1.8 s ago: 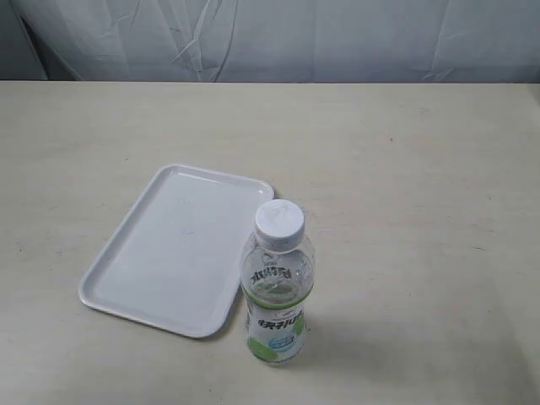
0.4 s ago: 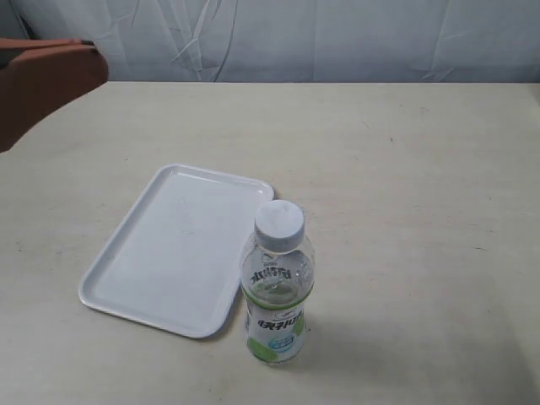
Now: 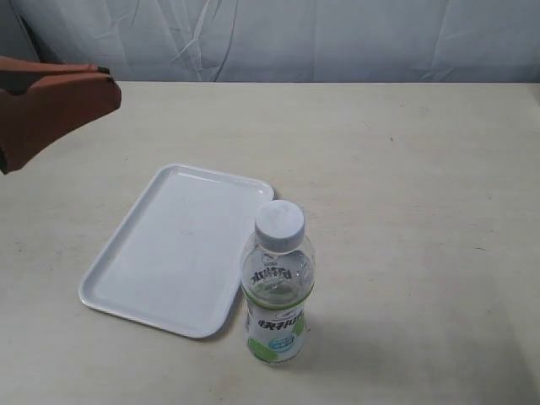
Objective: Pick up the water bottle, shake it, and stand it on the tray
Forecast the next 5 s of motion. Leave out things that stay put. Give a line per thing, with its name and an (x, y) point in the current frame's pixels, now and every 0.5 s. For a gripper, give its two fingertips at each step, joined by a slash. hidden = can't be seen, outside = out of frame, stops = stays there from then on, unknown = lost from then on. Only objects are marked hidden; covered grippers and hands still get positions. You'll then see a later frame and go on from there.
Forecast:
clear water bottle with white cap: (278, 283) (278, 283) (278, 283) (278, 283) (278, 283) (278, 273) (271, 197) (264, 122) (256, 51) (227, 54) (209, 117)
black gripper with orange fingers: (106, 78)/(118, 94) (144, 62)/(173, 164) (254, 127)/(279, 223) (280, 169)/(305, 255) (289, 217)/(315, 302) (289, 238)/(315, 303) (278, 175)/(314, 216) (265, 106)/(304, 130) (252, 40)/(292, 49) (225, 42)/(264, 52) (209, 101)/(254, 130)

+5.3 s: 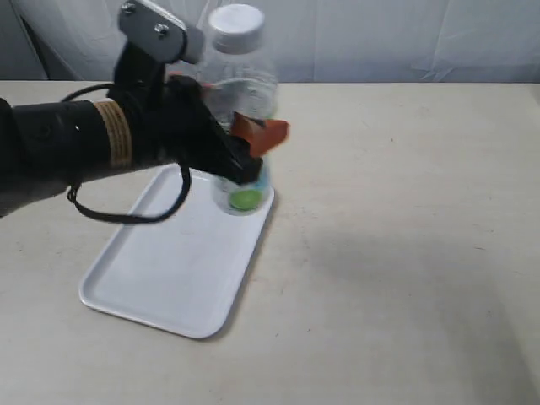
clear water bottle with white cap: (240, 111) (251, 117) (227, 105) (205, 129) (193, 129) (192, 151) (196, 159) (198, 159) (209, 161) (218, 156) (219, 156)
black gripper with orange fingers: (228, 94)/(287, 130) (242, 101)/(300, 138) (218, 92)/(275, 121) (194, 114)/(254, 146) (178, 114)/(238, 135) (176, 134)/(231, 149) (179, 142)/(233, 156) (181, 142)/(237, 158) (186, 145)/(247, 164) (183, 135)/(254, 158) (164, 91)/(244, 119)

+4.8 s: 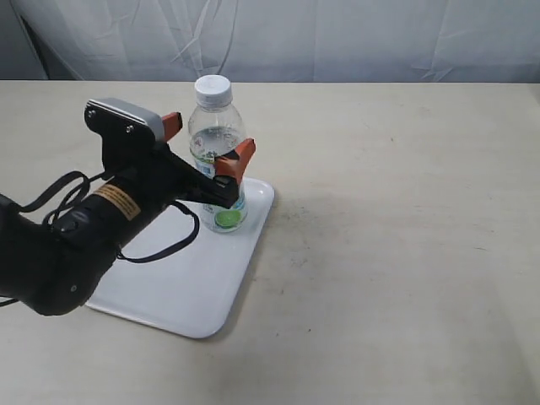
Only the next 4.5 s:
black gripper with orange fingers: (179, 120)/(253, 145) (148, 63)/(220, 90) (122, 55)/(141, 64) (48, 17)/(66, 25) outside outside outside outside outside outside

